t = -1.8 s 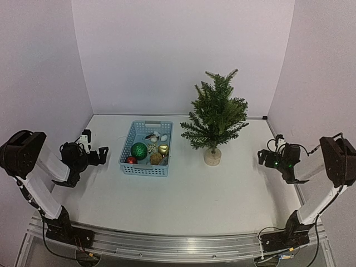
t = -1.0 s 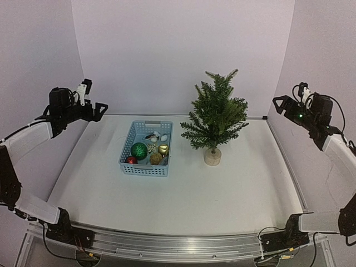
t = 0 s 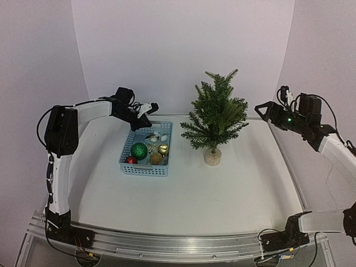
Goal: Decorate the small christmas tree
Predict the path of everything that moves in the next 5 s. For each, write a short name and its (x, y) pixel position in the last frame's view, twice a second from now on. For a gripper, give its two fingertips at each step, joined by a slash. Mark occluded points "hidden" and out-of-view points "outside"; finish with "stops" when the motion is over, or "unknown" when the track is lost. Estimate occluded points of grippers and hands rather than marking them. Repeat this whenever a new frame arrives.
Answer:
string lights with clear battery box: (164, 160) (159, 150) (159, 144) (189, 149) (191, 166) (206, 160) (223, 161) (225, 166) (228, 156) (229, 147) (199, 145)
shiny gold ball ornament: (164, 150) (165, 148) (165, 145) stops
left gripper: (152, 126)/(151, 124) (151, 99)/(151, 97) (166, 72)/(166, 70) (184, 73)/(184, 71) (202, 93)/(202, 91) (210, 93)/(210, 91) (207, 87)/(207, 85) (203, 84)/(203, 82) (204, 90)/(204, 88) (205, 95)/(205, 93) (206, 87)/(206, 86)
right gripper: (255, 108)/(256, 106) (256, 107)/(257, 105) (245, 93)/(246, 91) (238, 93)/(239, 91) (220, 116)/(221, 113) (202, 120)/(202, 118) (202, 113)/(203, 111) (208, 104)/(210, 101) (216, 79)/(217, 77) (222, 55)/(223, 54) (209, 50)/(210, 49)

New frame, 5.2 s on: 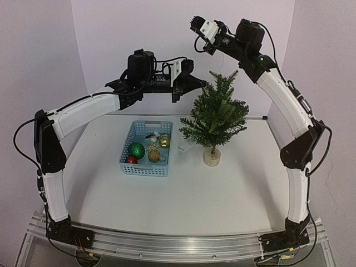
string lights with clear battery box: (187, 145) (194, 146) (194, 150) (194, 158) stops
left gripper: (206, 85)/(206, 83) (201, 79)/(201, 78) (201, 92)/(201, 91) (201, 112)/(201, 110) (200, 111)/(200, 110) (201, 110)/(201, 106) (203, 105)/(201, 95) (204, 107)/(202, 98) (205, 110)/(203, 101) stops
right gripper: (204, 48)/(205, 47) (194, 26)/(195, 24) (218, 48)/(218, 47) (236, 67)/(237, 66) (243, 98)/(244, 96) (249, 109)/(249, 108) (251, 109)/(251, 108) (250, 113)/(251, 112) (249, 116)/(250, 117) (247, 119)/(249, 121) (246, 111)/(253, 121)

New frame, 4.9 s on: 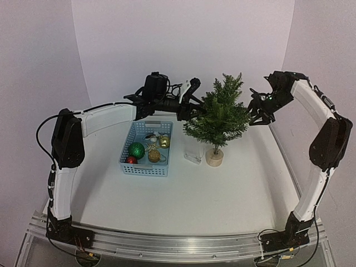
green glitter ball ornament: (136, 151) (136, 151) (136, 151) (136, 151) (136, 151) (136, 151) (136, 151) (136, 152) (136, 152) (146, 126) (158, 108)
left gripper: (206, 112)/(204, 103) (204, 108)/(202, 100) (200, 104)/(196, 94) (166, 102)/(162, 89) (149, 124)/(145, 110) (143, 151)/(142, 137) (137, 153)/(139, 142) (136, 159)/(139, 147) (135, 159)/(139, 147) (147, 130)/(145, 119) (160, 113)/(157, 100)
right gripper: (245, 114)/(249, 125) (251, 103)/(265, 111) (254, 95)/(269, 103) (258, 89)/(272, 97) (256, 92)/(270, 100) (253, 98)/(266, 107) stops

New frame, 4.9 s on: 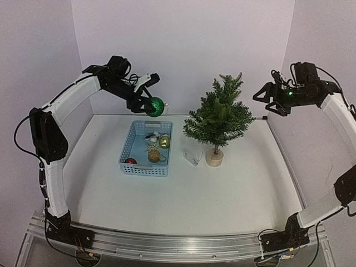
green glitter ball ornament: (154, 107) (175, 115) (177, 116) (178, 120) (182, 123) (181, 127) (182, 128) (182, 127) (179, 131) (177, 133) (180, 134)
left gripper: (156, 111)/(152, 99) (175, 121)/(175, 106) (177, 122)/(177, 107) (178, 125)/(179, 110) (181, 129)/(182, 113) (180, 132)/(182, 117) (181, 133)/(182, 118) (181, 132)/(183, 118) (178, 136)/(180, 121) (176, 138)/(177, 123) (178, 139)/(180, 124)

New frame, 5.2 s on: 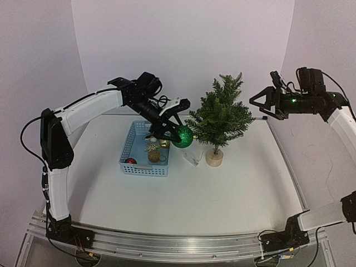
green glitter ball ornament: (182, 136) (179, 142) (180, 141) (179, 142) (179, 143) (179, 143) (180, 143) (181, 145) (179, 156) stops
left gripper: (181, 141)/(182, 126) (178, 146)/(180, 132) (179, 146)/(180, 132) (179, 147)/(179, 133) (180, 147)/(179, 133) (180, 147)/(178, 133) (181, 147)/(179, 133) (181, 148)/(180, 135) (181, 148)/(179, 134) (176, 140)/(175, 126) (157, 130)/(152, 118)
right gripper: (249, 101)/(259, 110) (234, 113)/(245, 120) (219, 129)/(229, 135) (216, 131)/(225, 139) (198, 136)/(206, 141) (193, 134)/(201, 140) (192, 132)/(200, 139) (192, 132)/(199, 138) (192, 131)/(199, 136) (184, 123)/(188, 128) (180, 122)/(180, 125)

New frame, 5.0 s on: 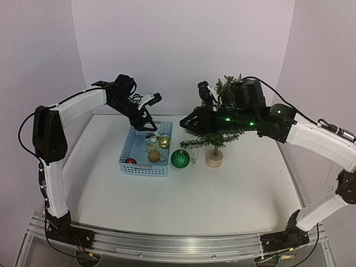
brown twine ball ornament: (154, 156) (154, 156) (155, 158) (157, 156) (154, 157) (155, 157) (155, 159) (155, 151) (156, 116) (173, 99) (182, 102)
left gripper: (157, 130)/(152, 118) (151, 157)/(151, 145) (155, 163)/(155, 150) (157, 156)/(157, 149) (152, 138)/(151, 133) (152, 159)/(155, 146) (154, 164)/(157, 152) (155, 156)/(156, 145) (156, 122)/(157, 111) (175, 105)/(173, 93) (184, 108)/(182, 96)
right gripper: (180, 122)/(180, 125) (177, 123)/(177, 125) (177, 123)/(177, 125) (176, 122)/(177, 125) (176, 120)/(177, 123) (177, 119)/(178, 122) (177, 118)/(178, 122) (179, 118)/(179, 121) (184, 110)/(184, 113) (218, 89)/(219, 92) (238, 91)/(239, 93)

